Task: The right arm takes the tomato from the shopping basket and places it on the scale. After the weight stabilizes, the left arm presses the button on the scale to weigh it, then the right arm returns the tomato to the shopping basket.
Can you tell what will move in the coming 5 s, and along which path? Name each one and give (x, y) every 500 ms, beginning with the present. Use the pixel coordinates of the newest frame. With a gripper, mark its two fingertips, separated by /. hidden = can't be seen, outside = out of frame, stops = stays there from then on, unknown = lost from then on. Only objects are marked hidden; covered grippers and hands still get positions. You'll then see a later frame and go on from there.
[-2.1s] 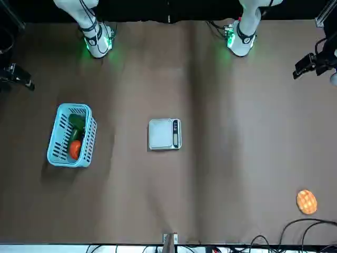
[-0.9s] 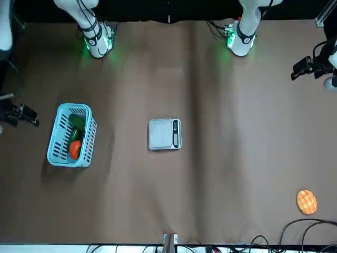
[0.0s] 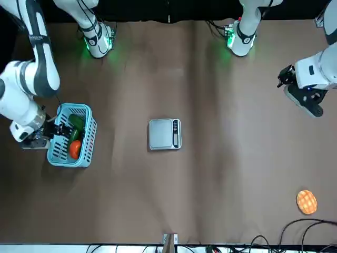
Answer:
red tomato: (75, 150) (75, 150) (75, 150) (75, 150) (75, 150) (85, 145) (95, 141) (107, 137) (124, 136) (141, 134) (151, 133)
left gripper: (69, 136)/(71, 131) (77, 141)/(79, 137) (77, 152)/(81, 145) (76, 153)/(79, 145) (75, 153)/(79, 147) (85, 148)/(89, 141) (96, 143)/(99, 134) (107, 138)/(111, 129) (124, 137)/(128, 128) (141, 136)/(145, 127) (150, 134)/(154, 126)
right gripper: (279, 87)/(279, 84) (277, 88)/(277, 85) (276, 92)/(276, 90) (275, 97)/(275, 94) (275, 98)/(275, 95) (268, 99)/(268, 96) (261, 100)/(261, 97) (253, 102)/(253, 99) (240, 106)/(240, 104) (226, 111)/(226, 108) (214, 115)/(214, 112)

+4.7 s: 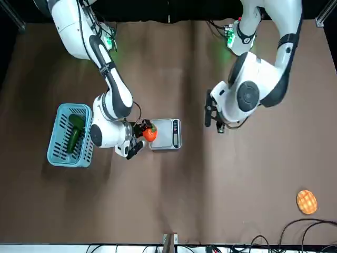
red tomato: (150, 134) (152, 132) (154, 131) (153, 131) (151, 126) (153, 123) (157, 124) (161, 124) stops
left gripper: (149, 135)/(153, 127) (151, 134)/(154, 125) (153, 132)/(156, 124) (154, 131)/(157, 123) (154, 129)/(157, 123) (154, 129)/(157, 124) (138, 143)/(139, 139) (114, 155)/(115, 152) (68, 142)/(69, 138) (48, 114)/(49, 110) (44, 101)/(46, 97)
right gripper: (220, 113)/(220, 111) (209, 117)/(209, 114) (200, 119)/(200, 116) (191, 120)/(191, 117) (182, 120)/(182, 118) (178, 121)/(178, 119) (177, 123)/(177, 121) (176, 125)/(176, 123) (175, 127)/(175, 124) stops

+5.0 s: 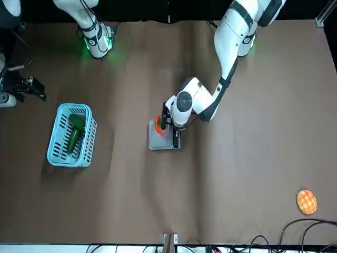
left gripper: (44, 101)/(46, 97) (42, 105)/(43, 101) (42, 106)/(44, 102) (42, 106)/(44, 102) (42, 106)/(44, 102) (42, 106)/(44, 102) (42, 106)/(44, 102) (55, 103)/(57, 100) (99, 112)/(100, 108) (124, 118)/(125, 113) (139, 122)/(140, 117)
right gripper: (175, 128)/(175, 125) (175, 128)/(175, 125) (175, 128)/(175, 125) (175, 128)/(175, 125) (175, 128)/(175, 125) (175, 128)/(175, 125) (185, 128)/(185, 126) (209, 130)/(209, 128) (243, 130)/(243, 127) (260, 125)/(260, 122) (270, 119)/(270, 115)

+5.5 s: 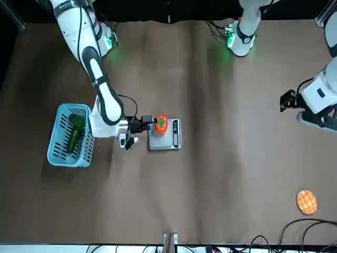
red tomato: (161, 124) (161, 124) (161, 124) (161, 124) (162, 124) (157, 129) (144, 135) (108, 141) (76, 142) (65, 140) (64, 140)
left gripper: (156, 126)/(157, 120) (158, 126)/(159, 120) (160, 127)/(161, 121) (160, 126)/(162, 121) (162, 126)/(163, 121) (158, 131)/(160, 125) (144, 136)/(146, 131) (109, 142)/(112, 136) (78, 143)/(82, 136) (68, 141)/(72, 135) (67, 143)/(70, 138)
right gripper: (281, 112)/(281, 108) (285, 109)/(284, 104) (289, 105)/(287, 101) (294, 102)/(293, 98) (294, 102)/(293, 98) (295, 102)/(293, 98) (295, 102)/(294, 98) (295, 98)/(293, 94) (289, 90)/(288, 86) (282, 84)/(281, 80) (287, 81)/(285, 77)

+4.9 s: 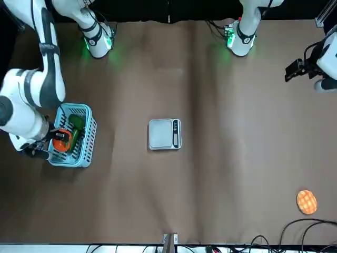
red tomato: (62, 140) (68, 140) (72, 140) (74, 139) (75, 141) (75, 146) (75, 150) (73, 153) stops
left gripper: (65, 143)/(69, 137) (71, 143)/(74, 139) (75, 144)/(78, 140) (77, 143)/(80, 139) (78, 143)/(81, 139) (77, 144)/(80, 139) (75, 144)/(79, 139) (66, 139)/(67, 136) (46, 126)/(47, 122) (23, 107)/(24, 103) (24, 98)/(25, 94)

